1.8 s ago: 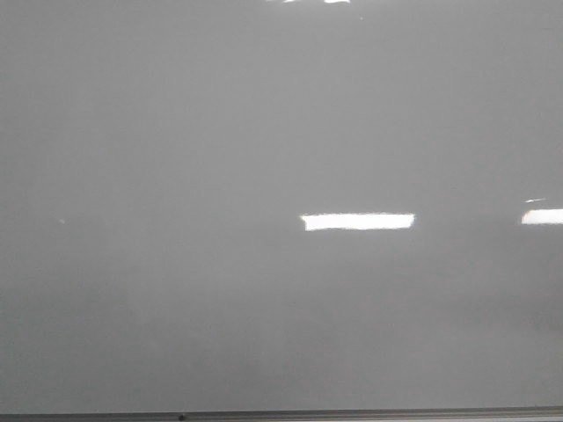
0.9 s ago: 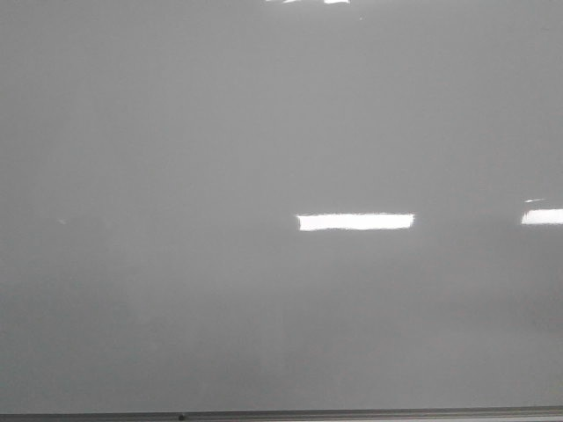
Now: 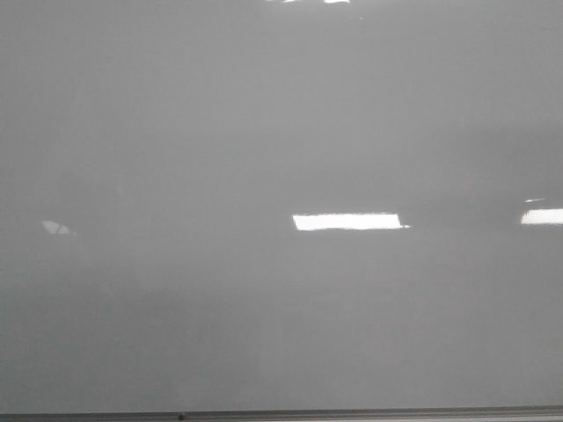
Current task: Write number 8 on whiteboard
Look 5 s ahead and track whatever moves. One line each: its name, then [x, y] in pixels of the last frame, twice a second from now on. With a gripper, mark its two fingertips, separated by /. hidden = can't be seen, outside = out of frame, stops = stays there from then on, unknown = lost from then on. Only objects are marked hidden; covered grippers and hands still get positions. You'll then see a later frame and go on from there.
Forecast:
black whiteboard marker with red attachment: hidden hidden hidden hidden hidden hidden hidden [111, 103] [231, 102] [232, 99] [255, 108]
left gripper: outside outside outside outside outside outside outside [89, 156]/[79, 126] [194, 183]/[182, 130] [203, 176]/[188, 116] [230, 193]/[202, 88]
right gripper: outside outside outside outside outside outside outside outside [383, 72]/[349, 28] [275, 84]/[273, 57] [299, 98]/[295, 70]

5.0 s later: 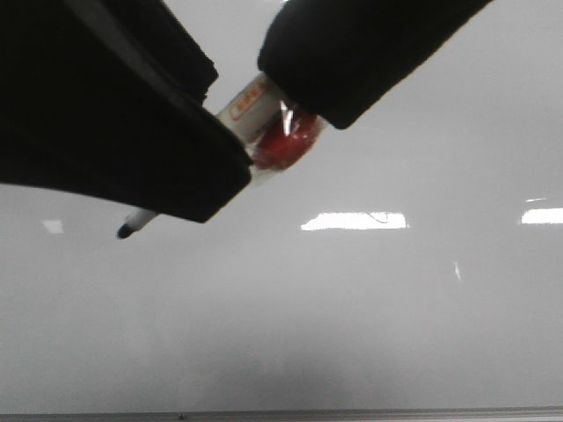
black whiteboard marker with red attachment: [255, 108] [269, 71] [270, 51] [228, 95] [235, 138] [266, 192] [231, 210] [210, 152] [235, 85] [235, 49] [205, 28]
right gripper: [299, 98]/[295, 70] [300, 57]/[304, 50] [290, 34]/[300, 44] [242, 81]/[252, 90] [246, 125]/[256, 134] [277, 179]/[287, 188] [242, 198]/[252, 208] [220, 139]/[230, 149] [245, 72]/[254, 81] [250, 34]/[259, 41] [234, 14]/[240, 16]

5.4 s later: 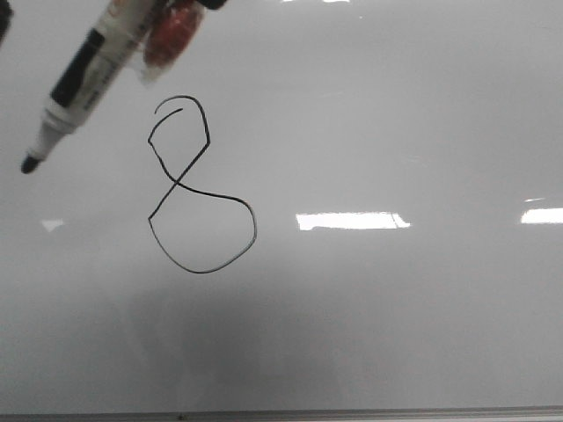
black whiteboard marker with red attachment: [135, 9] [80, 11] [25, 14] [15, 59] hidden hidden hidden hidden hidden hidden hidden
left gripper: [0, 101]/[5, 19] [18, 93]/[9, 31] [37, 84]/[12, 42] [26, 127]/[6, 93] outside outside outside outside outside outside outside

